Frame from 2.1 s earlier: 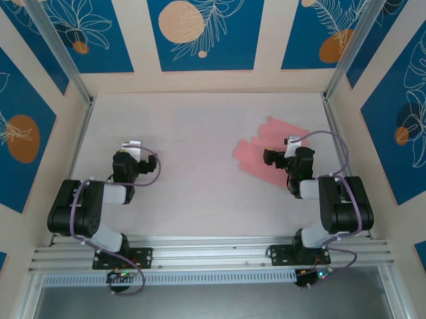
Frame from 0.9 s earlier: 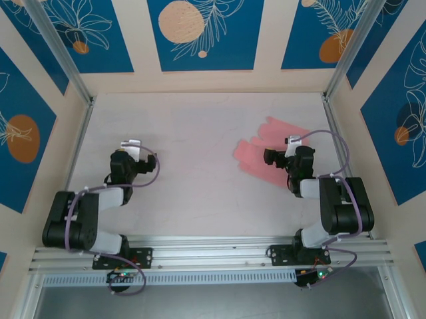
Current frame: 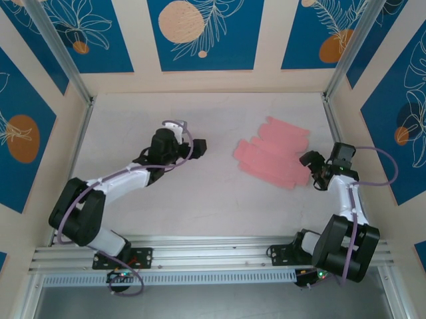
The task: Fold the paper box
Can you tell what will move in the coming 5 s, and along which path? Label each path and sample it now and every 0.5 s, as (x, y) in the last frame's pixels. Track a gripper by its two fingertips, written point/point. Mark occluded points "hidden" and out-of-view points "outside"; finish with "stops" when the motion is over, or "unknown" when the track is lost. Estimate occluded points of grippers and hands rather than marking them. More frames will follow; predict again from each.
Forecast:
pink paper box: (275, 153) (275, 153) (275, 152) (269, 146) (243, 142) (232, 138) (224, 138) (222, 134) (223, 128) (212, 130) (213, 133)
robot's left gripper: (183, 139)/(203, 141) (191, 147)/(210, 148) (190, 149)/(209, 150) (190, 150)/(209, 150) (197, 154)/(209, 150) (199, 166)/(209, 158) (206, 166)/(212, 159) (211, 155)/(211, 155) (202, 139)/(202, 139) (186, 132)/(186, 132) (189, 120)/(189, 120)
robot's right gripper: (305, 160)/(318, 176) (286, 176)/(294, 187) (280, 180)/(288, 189) (270, 175)/(270, 175) (245, 165)/(245, 166) (233, 164)/(233, 164) (221, 162)/(221, 162) (220, 166)/(221, 166) (231, 154)/(245, 166) (249, 139)/(266, 146) (249, 135)/(265, 145)

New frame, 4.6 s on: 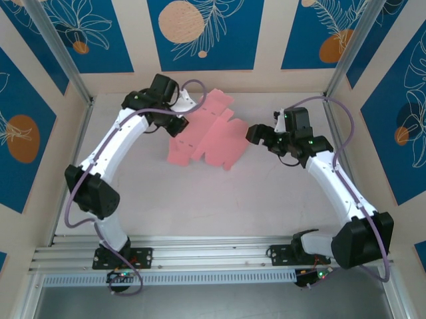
pink paper box: (209, 131) (214, 134) (220, 137) (225, 140) (224, 138) (224, 136) (222, 145) (221, 146) (219, 150) (218, 143) (219, 130)
robot's left gripper: (183, 127)/(183, 127) (192, 123)/(192, 123) (213, 129)/(213, 129) (219, 117)/(219, 117) (220, 110)/(220, 110) (218, 111)/(218, 111) (219, 122)/(219, 122) (220, 124)/(220, 124) (219, 122)/(219, 122) (212, 121)/(213, 136) (195, 99)/(198, 112)
robot's right gripper: (249, 135)/(266, 143) (250, 135)/(266, 145) (263, 125)/(274, 137) (256, 121)/(263, 129) (243, 108)/(252, 114) (238, 110)/(246, 116) (249, 126)/(256, 131) (257, 129)/(266, 132) (251, 133)/(255, 134) (251, 131)/(252, 131) (249, 125)/(250, 124)

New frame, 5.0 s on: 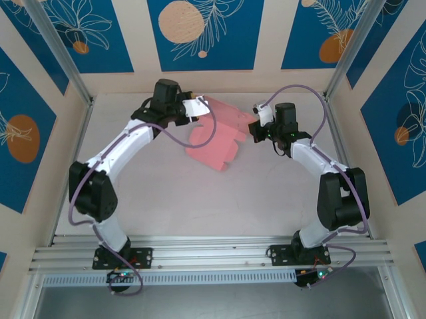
pink paper box: (219, 130) (219, 137) (218, 144) (219, 147) (219, 149) stops
robot's left gripper: (195, 100)/(198, 112) (205, 95)/(206, 105) (206, 115)/(206, 115) (209, 124)/(209, 124) (209, 123)/(209, 123) (210, 128)/(210, 128) stops
robot's right gripper: (249, 125)/(250, 124) (245, 125)/(246, 124) (247, 130)/(248, 130) (253, 130)/(260, 129) (243, 121)/(254, 125) (231, 121)/(245, 127) (228, 126)/(242, 132) (227, 126)/(234, 131) (238, 135)/(246, 141) (264, 134)/(270, 139) (254, 147)/(257, 151)

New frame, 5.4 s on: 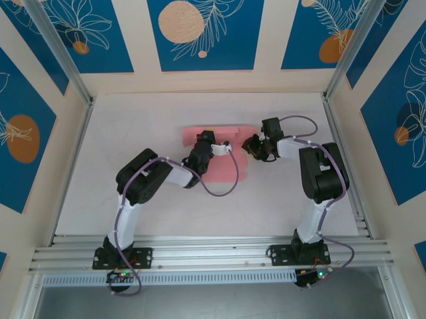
robot's right gripper: (244, 147)/(249, 151) (239, 139)/(243, 142) (232, 139)/(234, 140) (237, 140)/(240, 142) (268, 122)/(270, 125) (250, 126)/(252, 129) (246, 136)/(247, 138) (238, 143)/(242, 146) (234, 140)/(240, 142) (231, 137)/(238, 139) (232, 136)/(237, 136)

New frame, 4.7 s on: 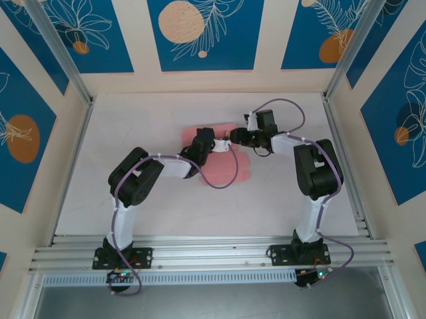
pink paper box: (217, 153) (218, 153) (220, 150) (219, 149) (219, 151) (220, 154) (218, 156) (215, 157) (214, 158) stops
robot's left gripper: (211, 131)/(211, 131) (211, 131)/(211, 131) (214, 130)/(214, 130) (214, 129)/(214, 129) (206, 114)/(216, 132) (171, 116)/(193, 123) (186, 132)/(194, 134) (197, 138)/(203, 139) (193, 143)/(204, 142) (178, 160)/(197, 157) (182, 160)/(200, 155)
robot's right gripper: (230, 137)/(237, 138) (234, 136)/(238, 136) (233, 134)/(239, 135) (238, 134)/(240, 134) (240, 137)/(242, 137) (242, 140)/(243, 140) (238, 143)/(239, 143) (234, 144)/(235, 144) (234, 147)/(235, 147) stops

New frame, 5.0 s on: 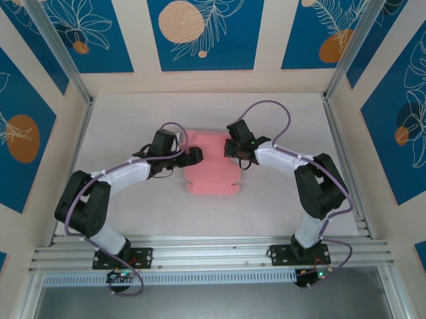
robot's left gripper: (182, 160)/(200, 155) (187, 155)/(204, 151) (198, 153)/(213, 151) (189, 148)/(206, 149) (145, 149)/(160, 144) (159, 151)/(168, 147) (175, 147)/(182, 145) (181, 145)/(186, 144) (187, 154)/(192, 153) stops

